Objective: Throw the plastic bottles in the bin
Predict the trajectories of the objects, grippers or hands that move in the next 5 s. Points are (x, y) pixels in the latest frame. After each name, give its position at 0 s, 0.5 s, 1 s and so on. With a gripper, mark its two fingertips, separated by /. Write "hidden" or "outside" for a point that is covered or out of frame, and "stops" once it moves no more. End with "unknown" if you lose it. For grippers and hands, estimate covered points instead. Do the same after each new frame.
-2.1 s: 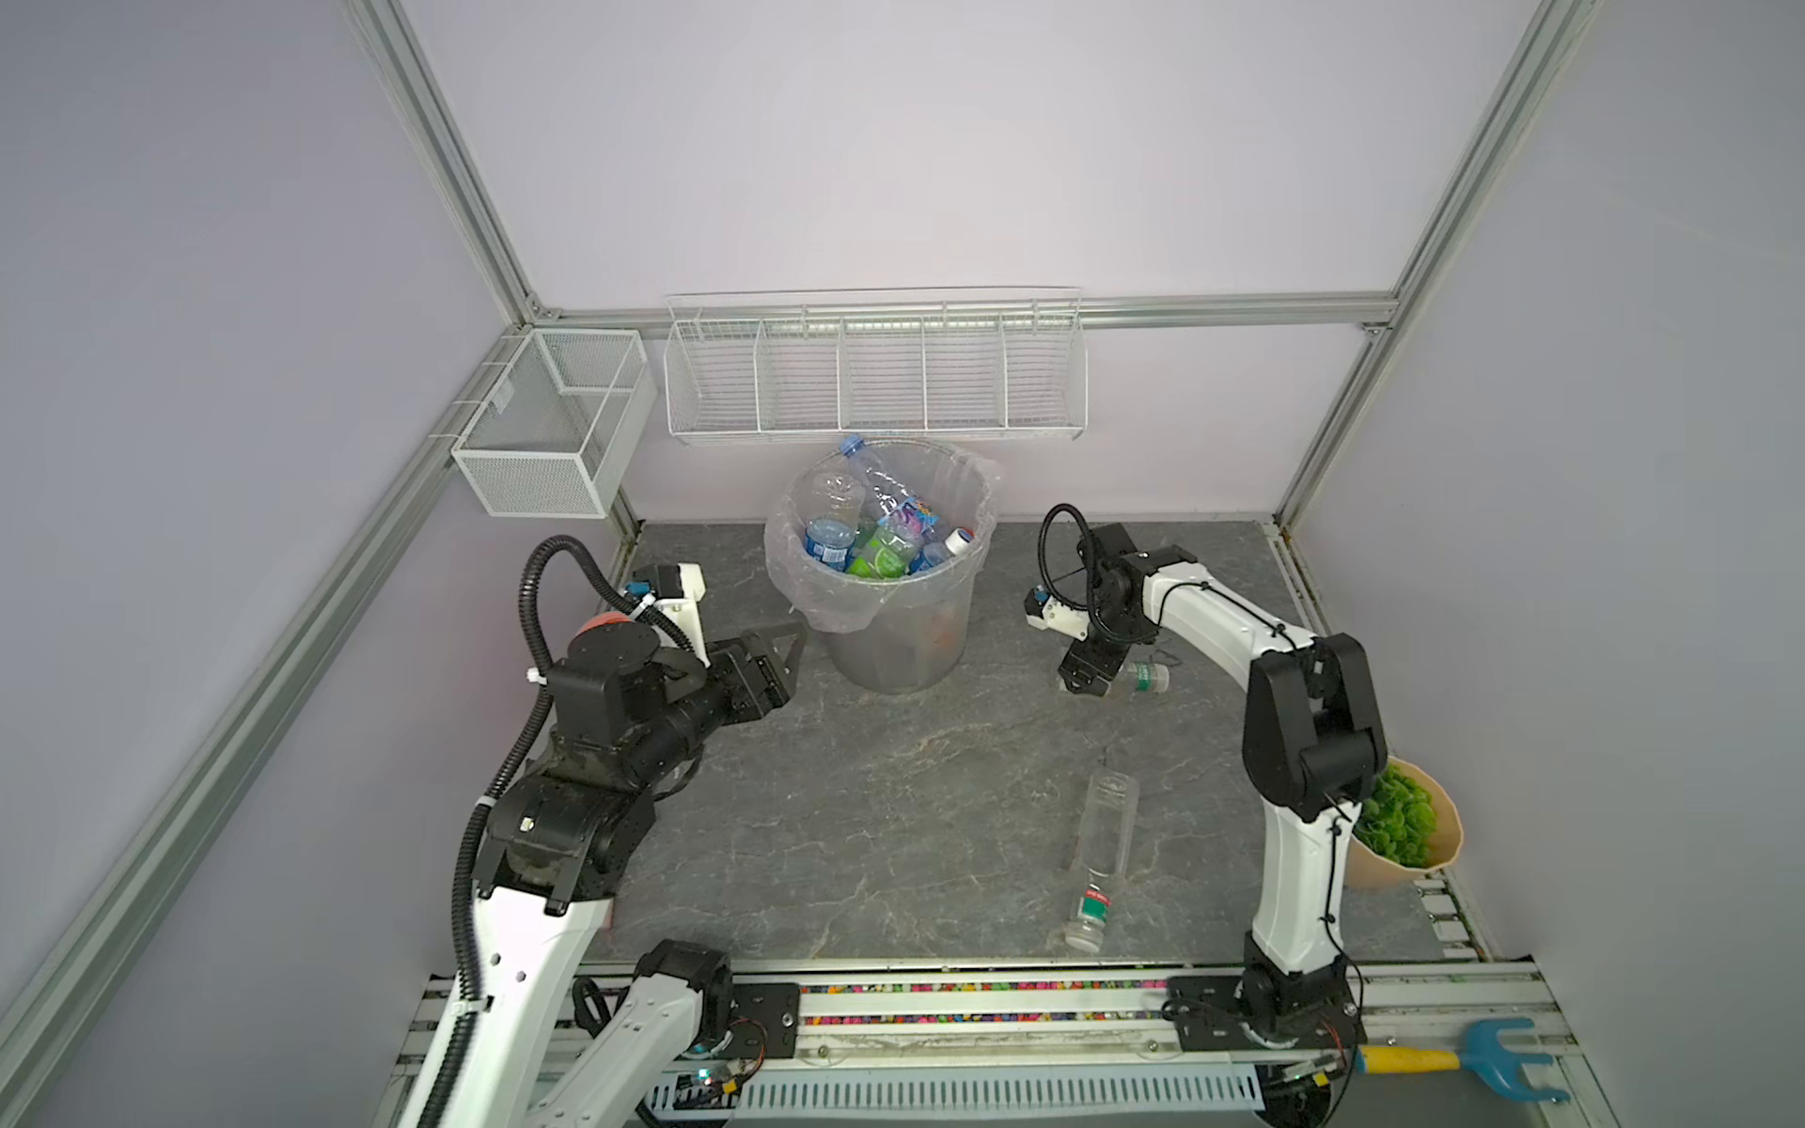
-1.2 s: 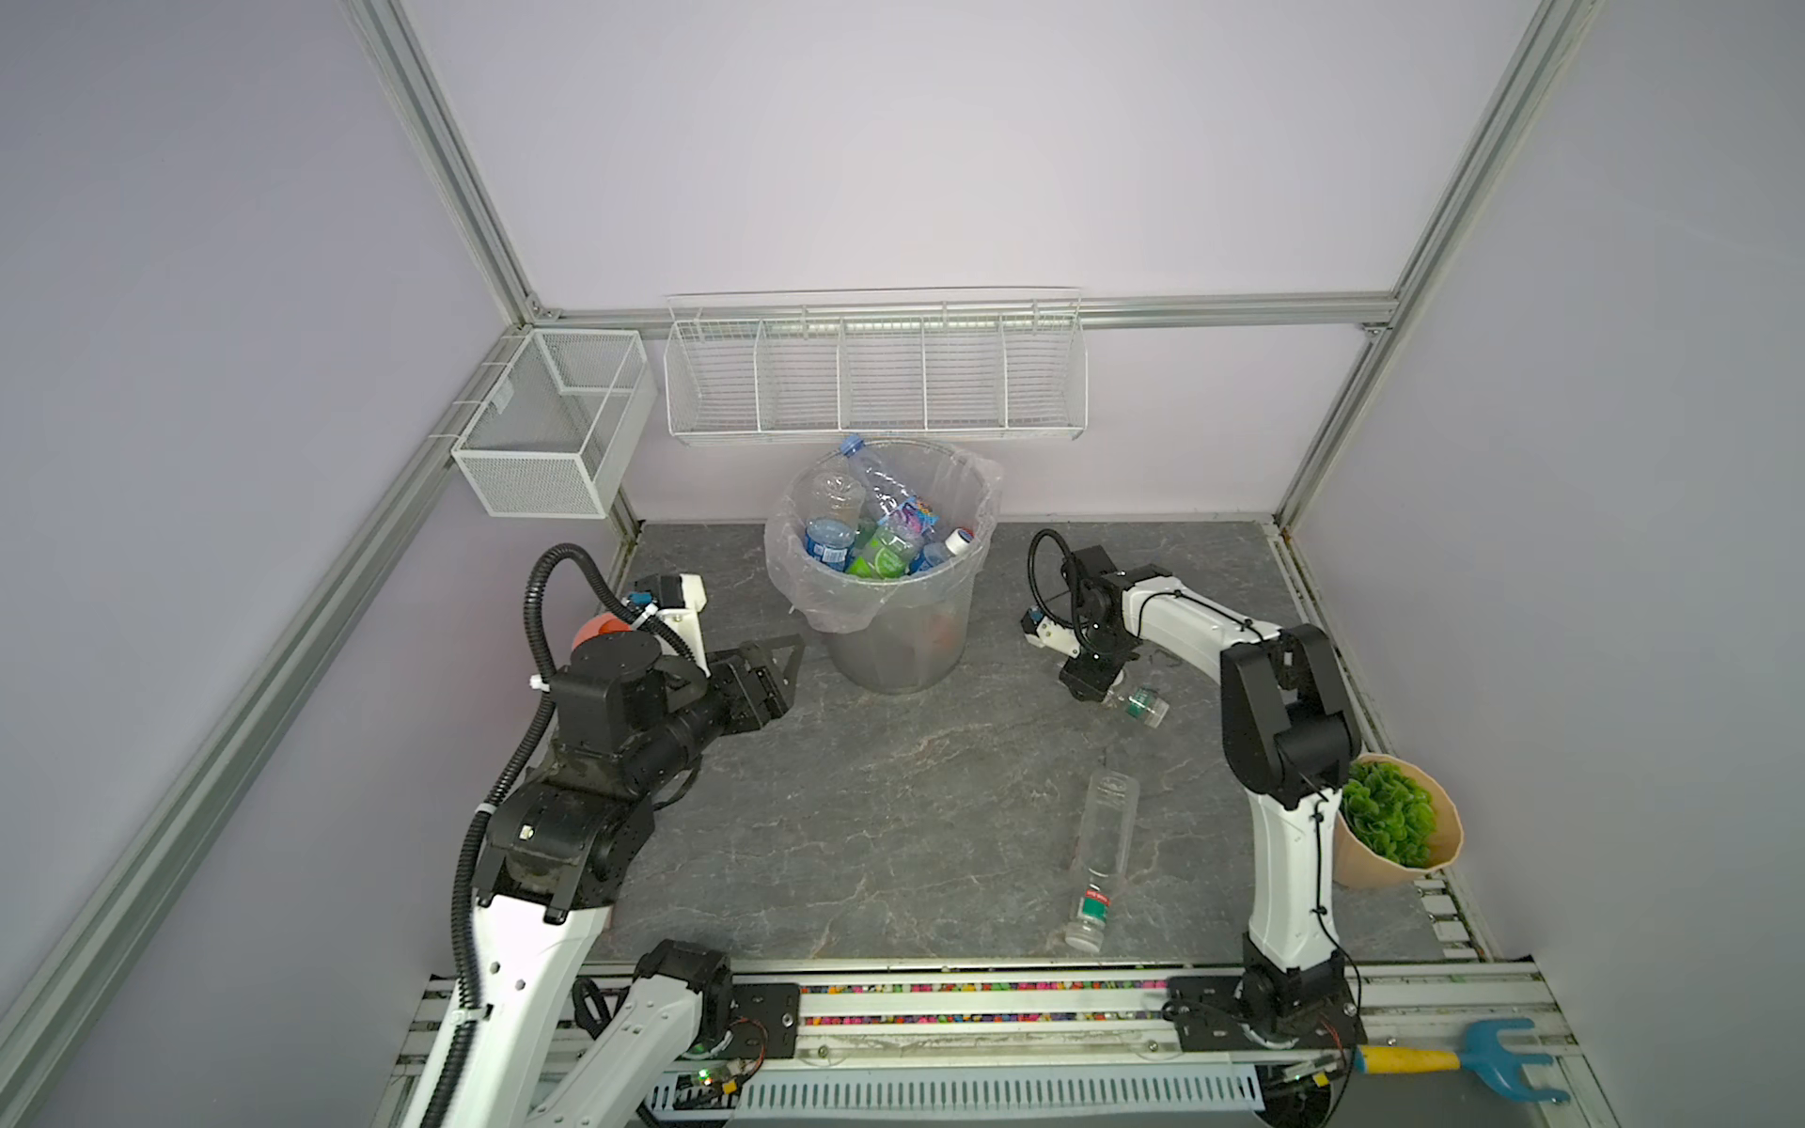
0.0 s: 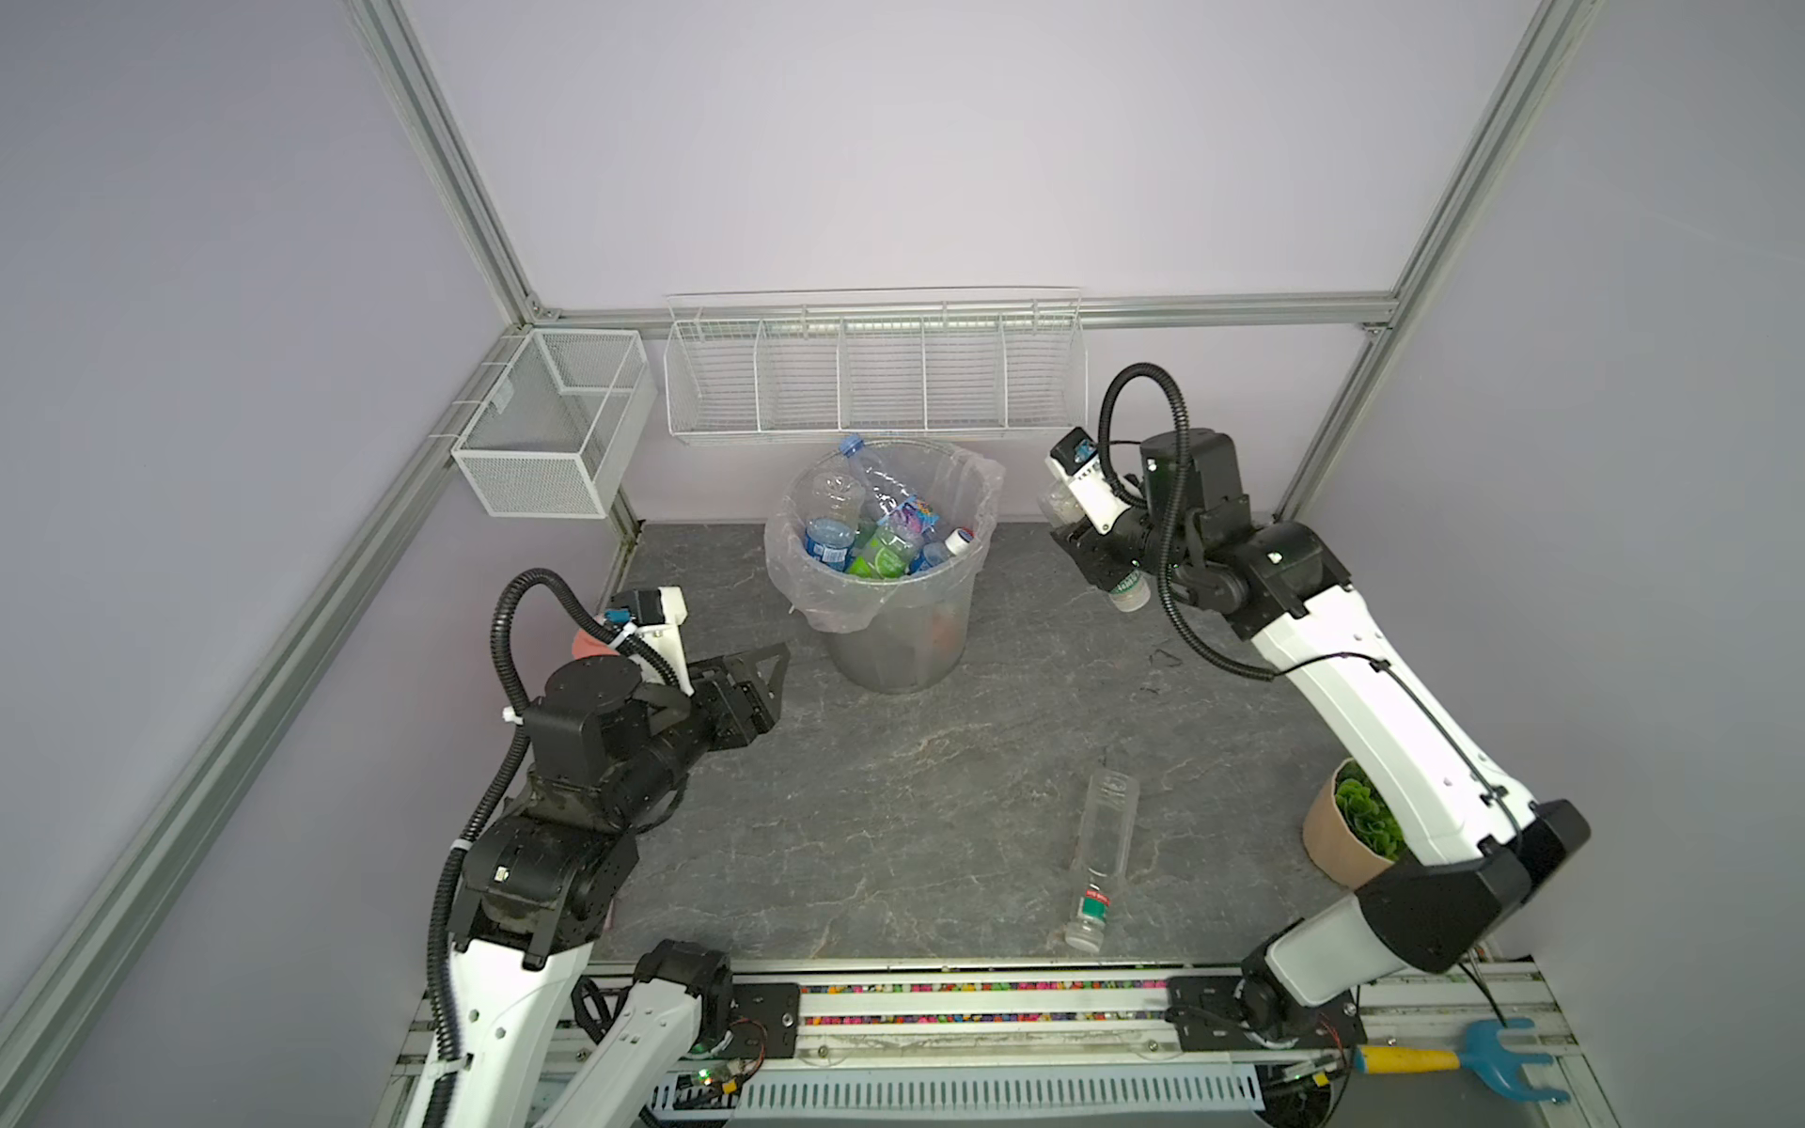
clear bottle with green band: (1097, 547) (1078, 470) (1030, 413) (955, 410) (923, 443) (908, 477) stops
robot's left gripper: (728, 662)/(784, 650) (724, 669)/(780, 657) (723, 679)/(779, 668) (720, 691)/(776, 681) stops
robot's right gripper: (1056, 533)/(1091, 502) (1037, 460)/(1076, 428) (993, 397)/(1032, 364) (914, 394)/(952, 368) (891, 450)/(955, 422) (895, 408)/(964, 378) (866, 482)/(927, 450) (891, 458)/(958, 425) (910, 463)/(975, 431) (895, 430)/(961, 400) (892, 475)/(953, 444)

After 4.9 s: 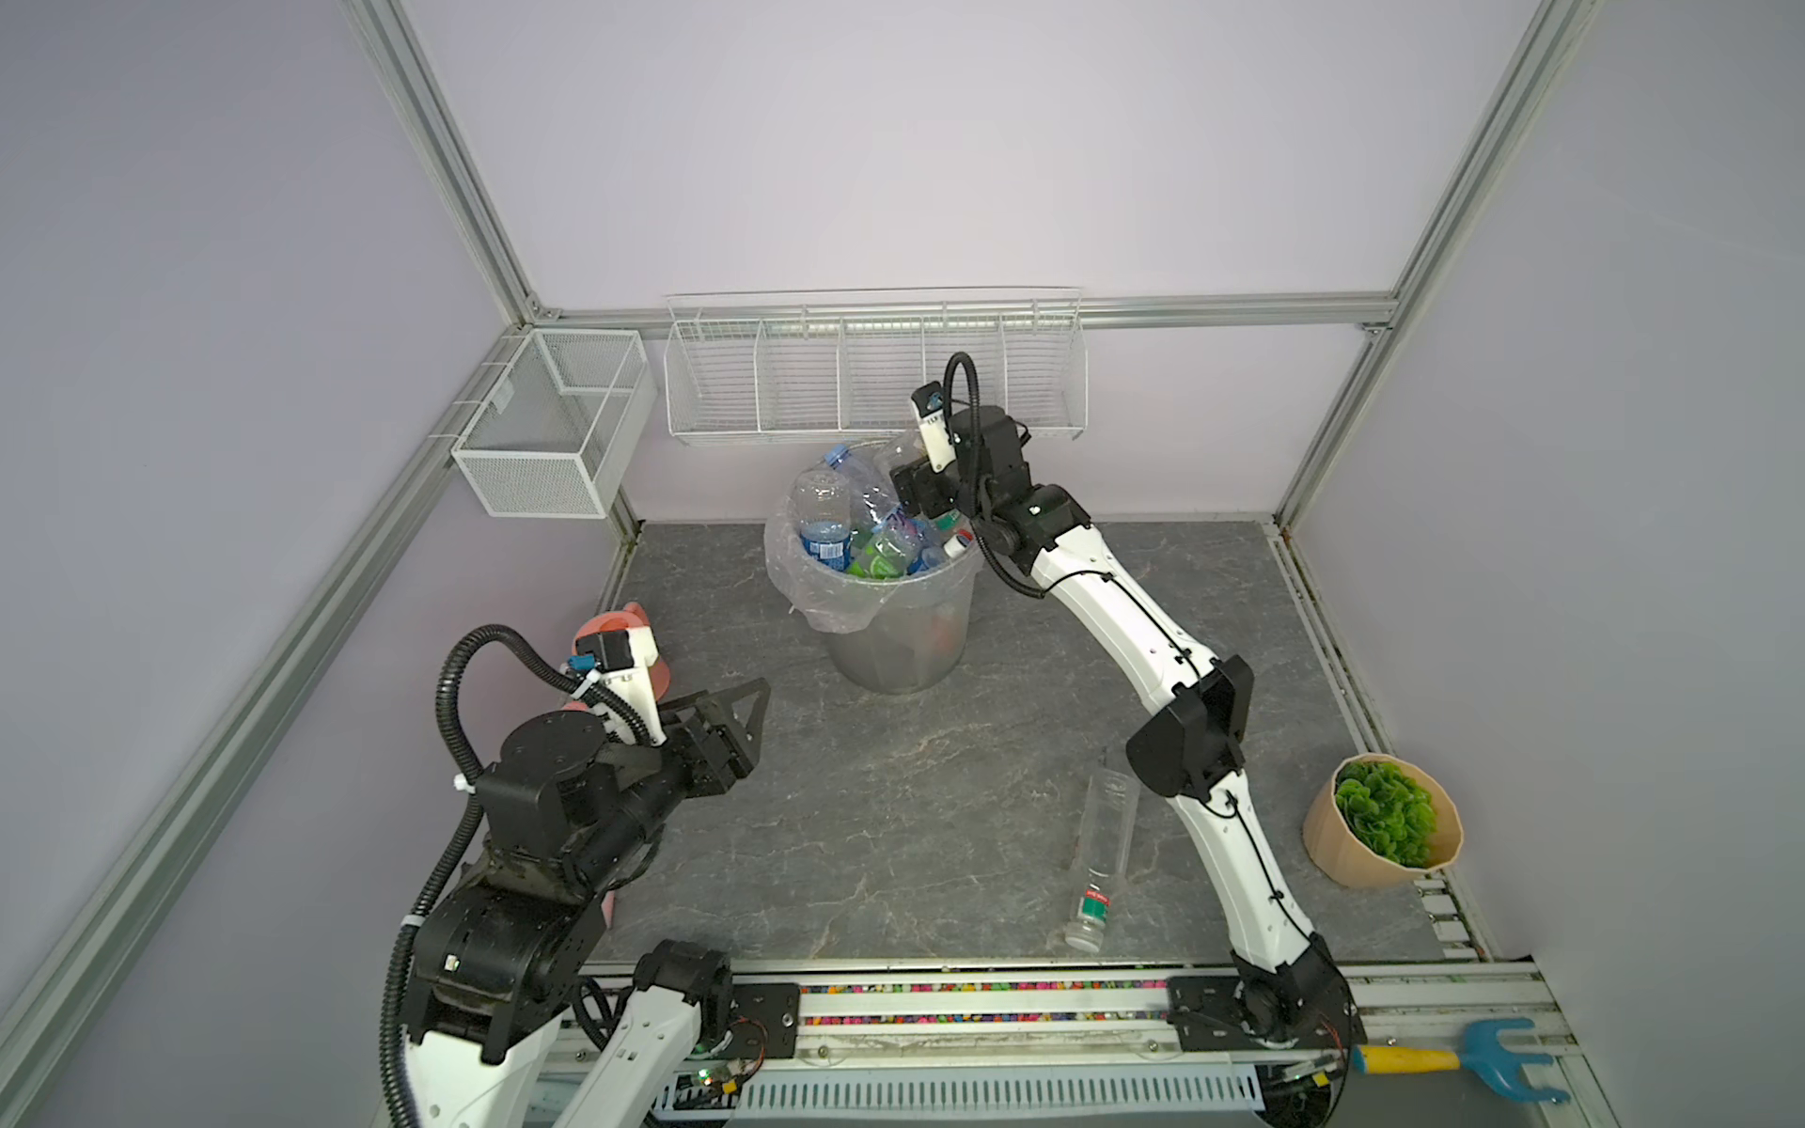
clear bottle with red-green label: (1103, 854) (1103, 854) (1103, 854) (1103, 854) (1103, 854) (1103, 854) (1097, 850) (1082, 836) (1026, 684) (911, 487) (898, 452)
robot's left gripper: (710, 697)/(764, 684) (710, 692)/(765, 681) (751, 697)/(806, 691) (972, 736)/(1039, 761) (1059, 781)/(1127, 813) (1083, 812)/(1151, 849) (1077, 827)/(1139, 862) (1077, 834)/(1103, 850) (1017, 652)/(1049, 662) (880, 425)/(917, 426) (889, 417)/(921, 419)
robot's right gripper: (896, 467)/(958, 438) (896, 435)/(967, 396) (1035, 487)/(1111, 459) (1137, 572)/(1215, 567) (1189, 617)/(1268, 625) (1204, 646)/(1282, 658) (1208, 657)/(1285, 670) (1215, 662)/(1293, 676) (1239, 664)/(1319, 681) stops

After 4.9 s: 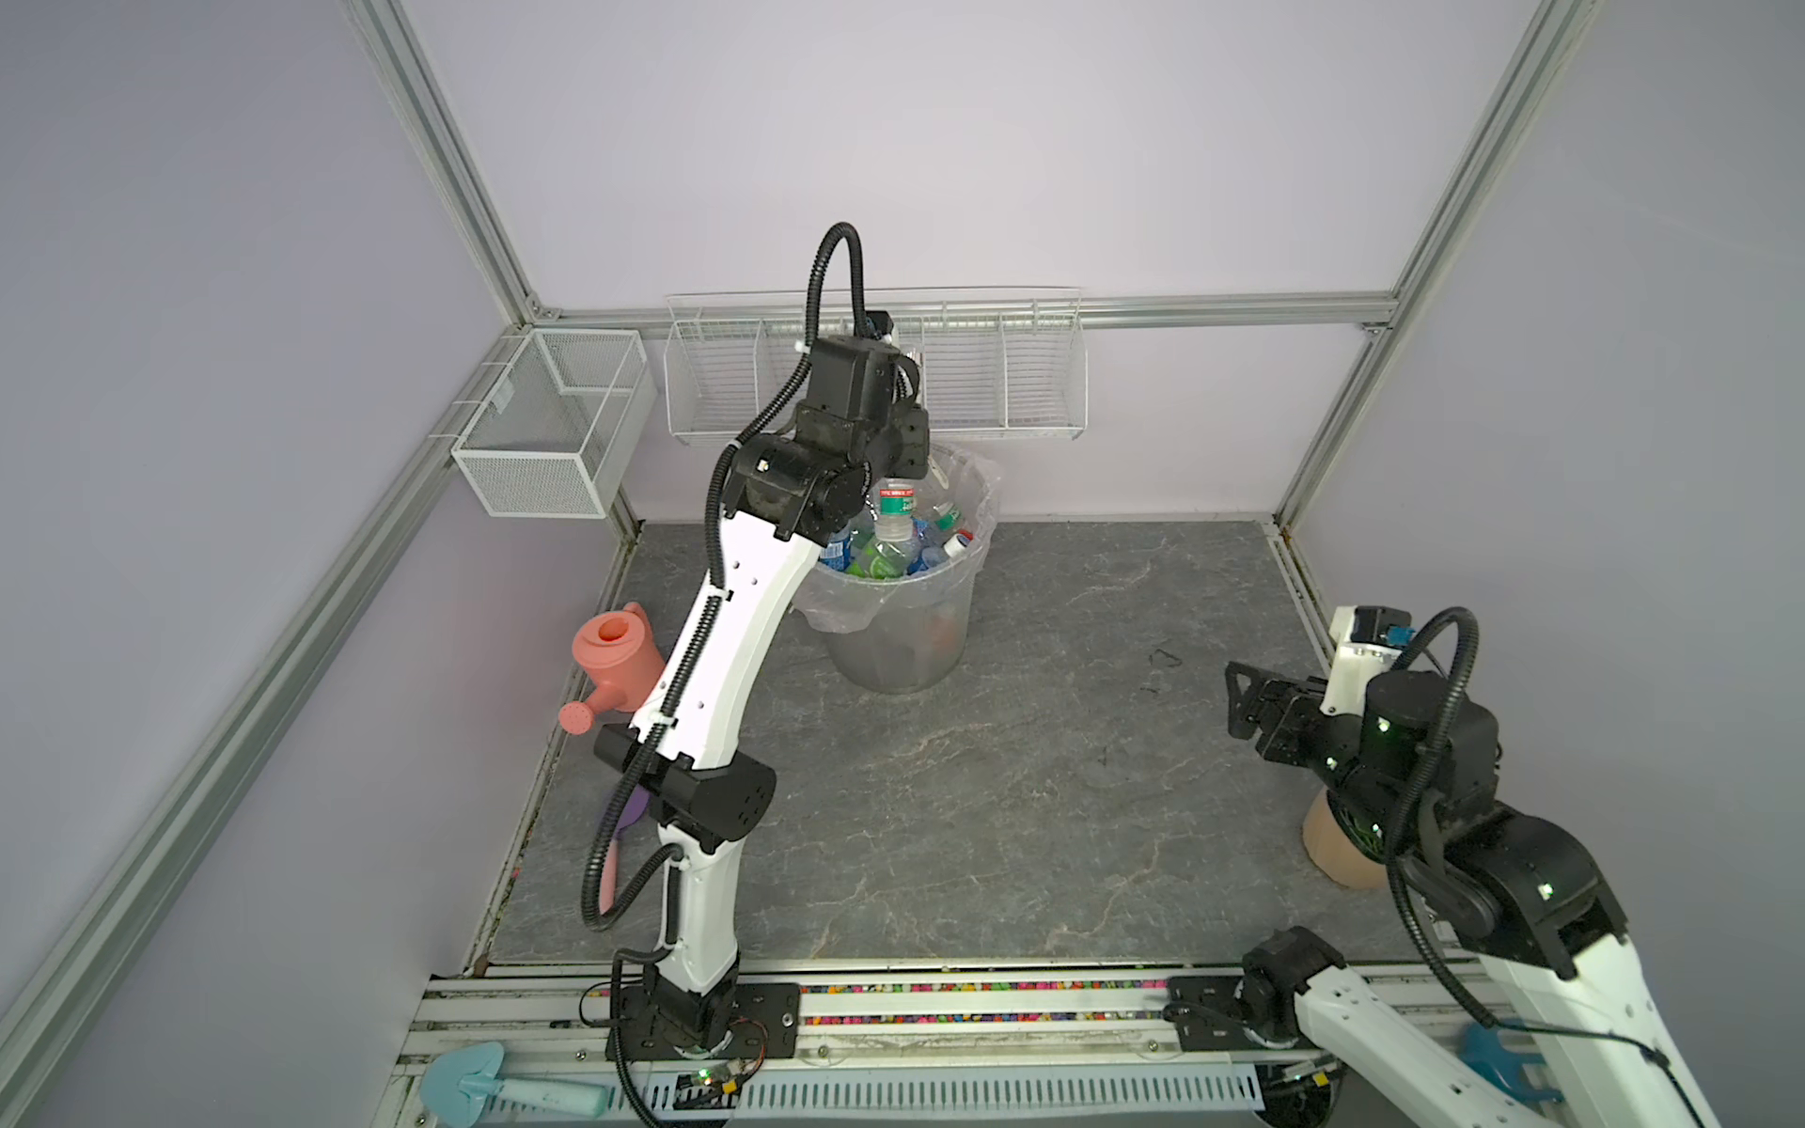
clear bottle with red-green label: (897, 457) (905, 421) (918, 431) (942, 475) (945, 496) (956, 502) (945, 516) stops
robot's left gripper: (887, 419)/(919, 422) (894, 389)/(927, 390) (906, 393)/(938, 394) (879, 442)/(955, 443) (896, 390)/(967, 392) (937, 473)/(963, 474) (917, 517)/(941, 517) (903, 523)/(932, 524) (810, 456)/(872, 455) (682, 559)/(768, 551) (629, 700)/(714, 674)
robot's right gripper: (1229, 666)/(1306, 682) (1221, 675)/(1297, 690) (1218, 684)/(1293, 699) (1217, 688)/(1291, 704) (1214, 689)/(1287, 705) (1211, 693)/(1283, 709) (1210, 693)/(1282, 709) (1212, 693)/(1284, 710) (1202, 675)/(1276, 687) (1222, 666)/(1302, 670) (1221, 729)/(1302, 734)

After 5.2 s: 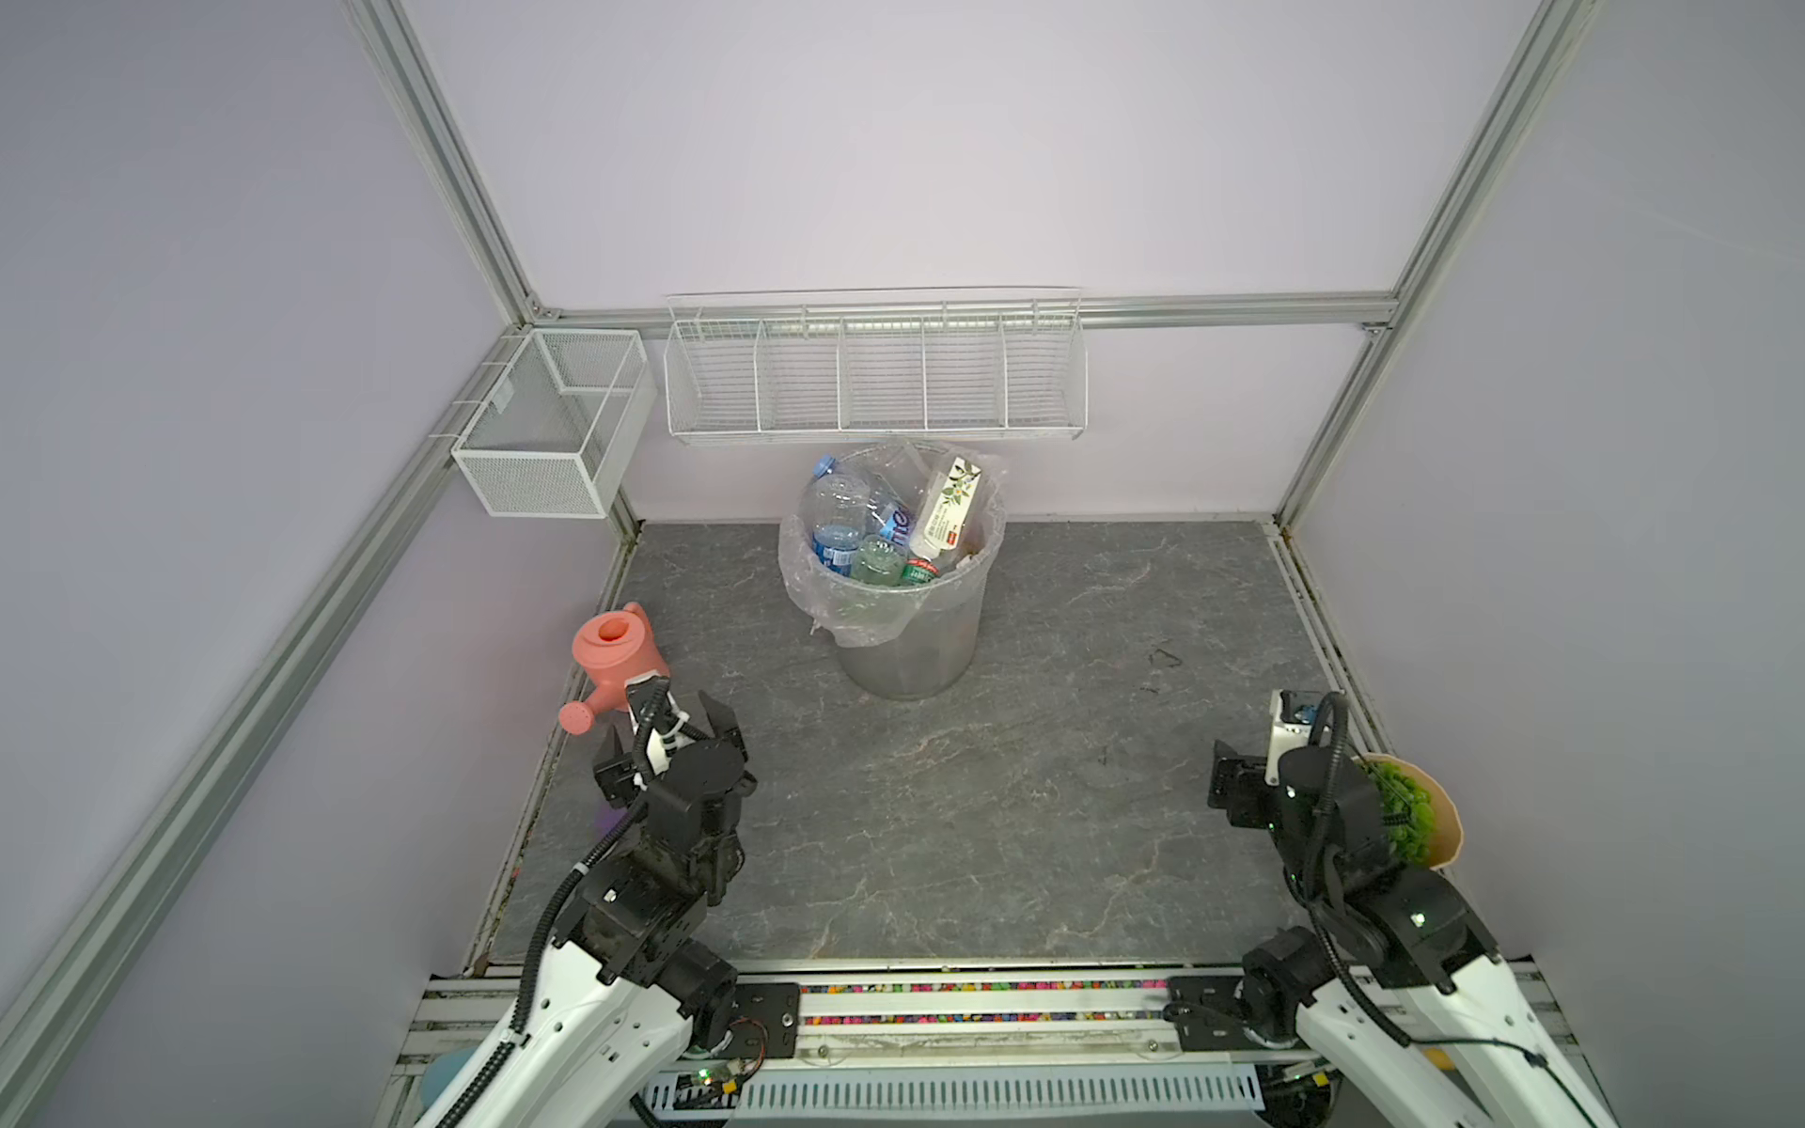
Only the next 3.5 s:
robot's left gripper: (617, 728)/(700, 697) (618, 760)/(694, 724) (619, 760)/(689, 722) (630, 736)/(698, 698) (639, 716)/(710, 679) (687, 701)/(761, 688) (662, 650)/(734, 635) (679, 660)/(749, 649)
robot's right gripper: (1217, 744)/(1297, 749) (1212, 747)/(1289, 755) (1194, 727)/(1265, 732) (1189, 680)/(1259, 687) (1181, 675)/(1251, 681) (1172, 675)/(1241, 677) stops

